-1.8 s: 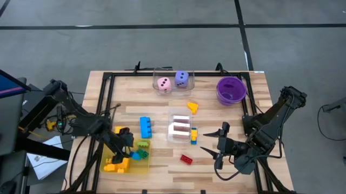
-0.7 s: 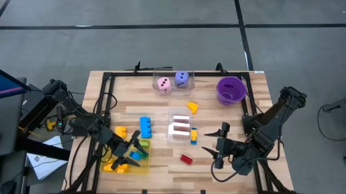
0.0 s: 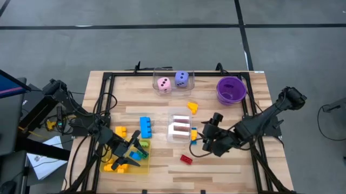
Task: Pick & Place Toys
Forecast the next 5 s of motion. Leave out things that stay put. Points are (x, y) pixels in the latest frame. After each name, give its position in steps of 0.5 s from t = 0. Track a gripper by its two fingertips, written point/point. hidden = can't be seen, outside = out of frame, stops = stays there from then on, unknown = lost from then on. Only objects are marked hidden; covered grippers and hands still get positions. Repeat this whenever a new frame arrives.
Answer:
small yellow block: (194, 135) (194, 135) (194, 135) (194, 135) (196, 141) (201, 146) (201, 146) hidden hidden (203, 145) (204, 145)
long narrow blue block: (194, 136) (194, 136) (194, 136) (194, 136) (195, 141) (201, 147) stops
robot's right gripper: (198, 132)/(201, 123) (196, 133)/(198, 124) (196, 132)/(198, 123) (194, 129)/(197, 122) (197, 136)/(200, 129) (203, 148)/(204, 139) (200, 152)/(202, 140) (198, 155)/(200, 141) (199, 153)/(202, 139) (199, 151)/(203, 138) (202, 150)/(205, 140)

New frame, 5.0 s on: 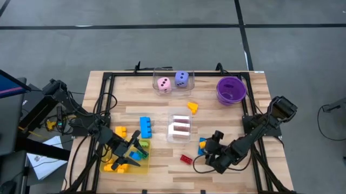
small yellow block: (204, 145) (203, 144) (203, 144) (203, 145) (201, 148) (195, 151) (181, 148) (169, 143) (168, 142) stops
robot's left gripper: (147, 156)/(140, 166) (147, 156)/(140, 166) (147, 156)/(140, 166) (147, 156)/(140, 166) (147, 156)/(140, 166) (147, 156)/(140, 166) (146, 156)/(140, 165) (159, 144)/(157, 154) (164, 135)/(162, 148) (169, 133)/(167, 146) (168, 136)/(168, 142)
robot's right gripper: (202, 150)/(205, 140) (200, 147)/(204, 137) (199, 148)/(203, 138) (201, 147)/(202, 143) (199, 148)/(200, 145) (193, 153)/(194, 149) (180, 150)/(181, 146) (169, 146)/(169, 141) (168, 145)/(168, 140) (167, 143)/(167, 138) (167, 142)/(167, 137)

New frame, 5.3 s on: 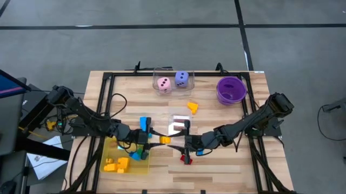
small yellow block: (165, 140) (148, 149) (130, 157) (120, 159) hidden hidden hidden (116, 161) stops
robot's left gripper: (167, 136)/(166, 142) (151, 143)/(150, 149) (130, 156)/(129, 161) (119, 159)/(118, 163) (121, 159)/(121, 163) (120, 161)/(120, 166) (120, 159)/(120, 168) (120, 160)/(119, 168) (135, 156)/(130, 166) (146, 147)/(144, 158) (153, 143)/(151, 154)
robot's right gripper: (167, 145)/(168, 138) (175, 147)/(176, 134) (181, 148)/(183, 134) (181, 147)/(183, 134) (181, 147)/(183, 134) (181, 147)/(183, 134) (181, 147)/(183, 134) (181, 147)/(183, 134) (184, 139)/(187, 127) (197, 124)/(201, 115) (197, 100)/(204, 95)

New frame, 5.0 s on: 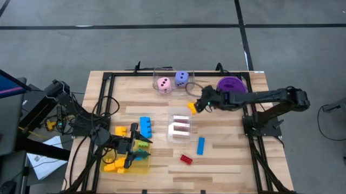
yellow sloped block: (192, 107) (192, 107) (192, 107) (192, 108) (193, 109) (194, 110) (199, 121) (206, 131) (209, 134) hidden (209, 135)
robot's right gripper: (197, 100)/(204, 95) (192, 102)/(199, 99) (194, 103)/(198, 100) (195, 103)/(195, 103) (194, 105)/(194, 105) (197, 109)/(197, 109) (204, 120)/(204, 120) (209, 129)/(210, 129) (206, 136)/(213, 128) (205, 136)/(212, 125) (209, 138)/(215, 128)

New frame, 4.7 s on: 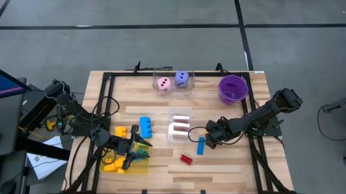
yellow sloped block: (209, 135) (209, 135) (209, 135) (209, 136) (209, 140) (204, 147) (192, 142) (184, 131) (177, 129) (173, 126) (171, 125)
robot's left gripper: (152, 147)/(150, 157) (152, 149)/(149, 159) (152, 149)/(149, 159) (152, 149)/(149, 159) (152, 149)/(149, 159) (152, 149)/(149, 159) (154, 146)/(151, 156) (163, 138)/(163, 148) (167, 123)/(169, 138) (169, 122)/(170, 135) (169, 119)/(171, 130)
robot's right gripper: (208, 137)/(214, 127) (209, 138)/(215, 128) (209, 137)/(214, 128) (209, 138)/(213, 133) (210, 141)/(214, 136) (202, 152)/(205, 144) (191, 146)/(193, 136) (182, 135)/(185, 126) (175, 131)/(179, 123) (172, 125)/(176, 119) (169, 126)/(173, 120)

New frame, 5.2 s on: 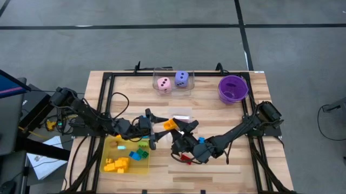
yellow sloped block: (170, 124) (169, 124) (167, 123) (164, 123) (151, 137) (136, 155) (132, 163) (133, 167) stops
robot's left gripper: (169, 119)/(171, 129) (170, 120)/(171, 127) (170, 121)/(171, 127) (167, 120)/(168, 125) (152, 139)/(151, 144) (136, 152)/(135, 157) (133, 160)/(131, 165) (133, 165)/(132, 170) (133, 165)/(130, 172) (135, 167)/(131, 175) (134, 174)/(128, 183)
robot's right gripper: (169, 126)/(173, 120) (168, 126)/(172, 120) (167, 132)/(172, 124) (177, 141)/(183, 134) (194, 136)/(201, 127) (199, 137)/(207, 126) stops

